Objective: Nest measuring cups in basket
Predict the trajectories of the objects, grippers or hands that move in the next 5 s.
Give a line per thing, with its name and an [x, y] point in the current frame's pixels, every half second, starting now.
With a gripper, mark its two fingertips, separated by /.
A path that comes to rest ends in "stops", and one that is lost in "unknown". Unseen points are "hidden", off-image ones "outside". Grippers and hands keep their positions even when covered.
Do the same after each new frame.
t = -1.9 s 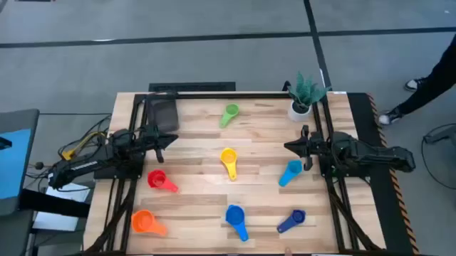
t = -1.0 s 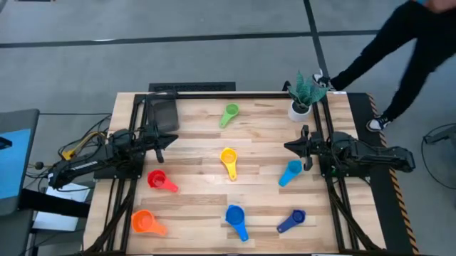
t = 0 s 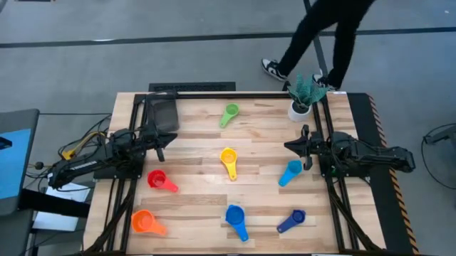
robot's left gripper: [177, 135]/[177, 135] [173, 125]/[173, 125] [164, 113]/[164, 113] [167, 115]/[167, 115] [174, 128]/[174, 128] [176, 133]/[177, 135] [180, 145]/[181, 149] [174, 176]/[173, 181] [160, 193]/[160, 198] [158, 164]/[157, 169] [162, 167]/[161, 171]
robot's right gripper: [284, 146]/[284, 144] [285, 139]/[286, 137] [290, 124]/[291, 122] [292, 119]/[294, 116] [286, 128]/[288, 124] [272, 130]/[275, 126] [245, 132]/[249, 127] [230, 139]/[235, 131] [228, 142]/[233, 134] stops

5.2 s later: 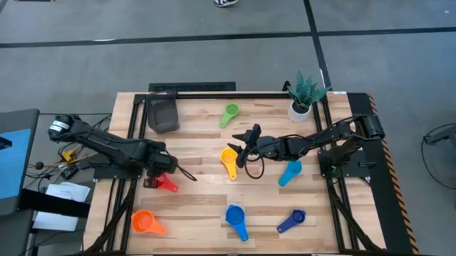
red measuring cup: [161, 181] [161, 181] [162, 181] [164, 181] [152, 193] [147, 213] [146, 222] stops
robot's left gripper: [161, 167]/[161, 171] [160, 168]/[159, 171] [161, 170]/[161, 170] [162, 170]/[162, 170] [154, 176]/[154, 176] [141, 200]/[141, 200] [143, 210]/[143, 210] [145, 212]/[144, 213] [150, 207]/[148, 212] [148, 207]/[147, 216] [148, 209]/[146, 215]

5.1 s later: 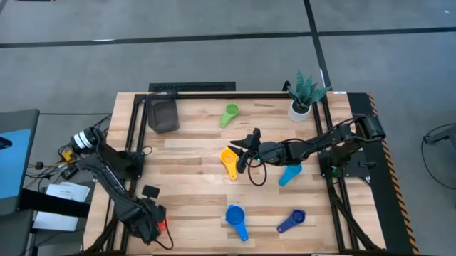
red measuring cup: [148, 223] [163, 211] [180, 195] [195, 184] [198, 184] [201, 184] [201, 184] [202, 181] stops
orange measuring cup: [149, 221] [165, 209] [182, 193] [197, 183] [199, 183] stops
robot's left gripper: [150, 210]/[148, 213] [168, 197]/[168, 197] [195, 178]/[195, 178] [205, 175]/[204, 175] [208, 174]/[207, 175] [206, 175]/[204, 176] [202, 166]/[199, 171] [196, 175]/[194, 181] [202, 184]/[201, 190] [208, 197]/[208, 199] [211, 198]/[211, 198]
robot's right gripper: [228, 147]/[231, 143] [236, 147]/[239, 142] [252, 152]/[255, 147] [258, 154]/[261, 150] [256, 154]/[260, 150] [252, 157]/[256, 152] [230, 169]/[233, 162] [212, 181]/[215, 171] [209, 181]/[212, 168] [212, 170]/[214, 164] [213, 170]/[213, 169]

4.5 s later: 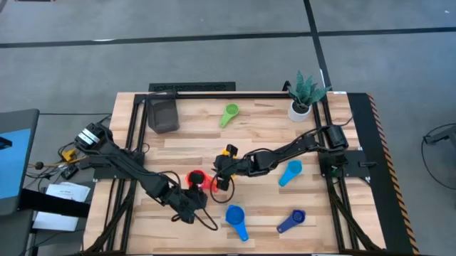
blue measuring cup: [237, 220] [237, 220] [237, 220] [237, 220] [237, 220] [237, 220] [237, 220] [236, 220] [234, 211] [217, 186] [199, 168]
robot's left gripper: [208, 197]/[208, 199] [211, 198]/[211, 198] [213, 191]/[213, 191] [214, 189]/[214, 189] [228, 196]/[228, 198] [238, 194]/[236, 203] [239, 199]/[237, 207] [240, 202]/[238, 209] [239, 198]/[239, 198] [212, 170]/[212, 171] [190, 158]/[190, 158]
robot's right gripper: [212, 170]/[214, 164] [213, 170]/[213, 169] [215, 176]/[215, 176] [216, 176]/[216, 174] [241, 171]/[243, 165] [267, 166]/[271, 161] [266, 166]/[270, 161] [265, 167]/[269, 162] [265, 167]/[269, 162] [263, 163]/[267, 158] [261, 160]/[265, 156]

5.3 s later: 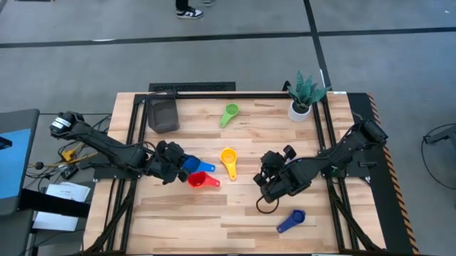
blue measuring cup: [196, 165] [199, 170] [199, 174] [200, 177] stops
robot's left gripper: [189, 157]/[189, 157] [192, 162]/[192, 162] [193, 169]/[193, 170] [191, 168]/[194, 171] [198, 165]/[200, 170] [212, 167]/[213, 173] [214, 173]/[215, 178] [214, 167]/[215, 173] [219, 147]/[221, 152] [230, 140]/[231, 145] [235, 148]/[234, 153]
robot's right gripper: [261, 157]/[265, 153] [259, 158]/[263, 154] [259, 158]/[263, 154] [260, 159]/[264, 155] [267, 165]/[270, 161] [290, 165]/[294, 162] [306, 168]/[310, 167] [283, 172]/[291, 167] [269, 171]/[277, 165] [271, 172]/[277, 166] [275, 169]/[281, 163]

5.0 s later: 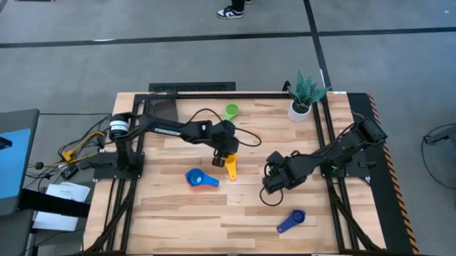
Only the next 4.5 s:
yellow measuring cup: [229, 161] [232, 161] [228, 157] [215, 161] [203, 171] [201, 176] stops
robot's left gripper: [235, 148]/[234, 153] [236, 148]/[235, 152] [229, 144]/[229, 144] [205, 153]/[205, 153] [195, 167]/[195, 167] [193, 170]/[194, 170] [193, 170]/[193, 171] [200, 166]/[200, 167] [217, 164]/[217, 164] [217, 173]/[217, 173]
robot's right gripper: [275, 169]/[281, 163] [274, 168]/[281, 162] [273, 165]/[279, 160] [267, 163]/[272, 159] [264, 163]/[269, 159] [265, 164]/[269, 159] [264, 164]/[269, 159] [261, 168]/[266, 162] [230, 185]/[232, 180] [208, 201]/[208, 199]

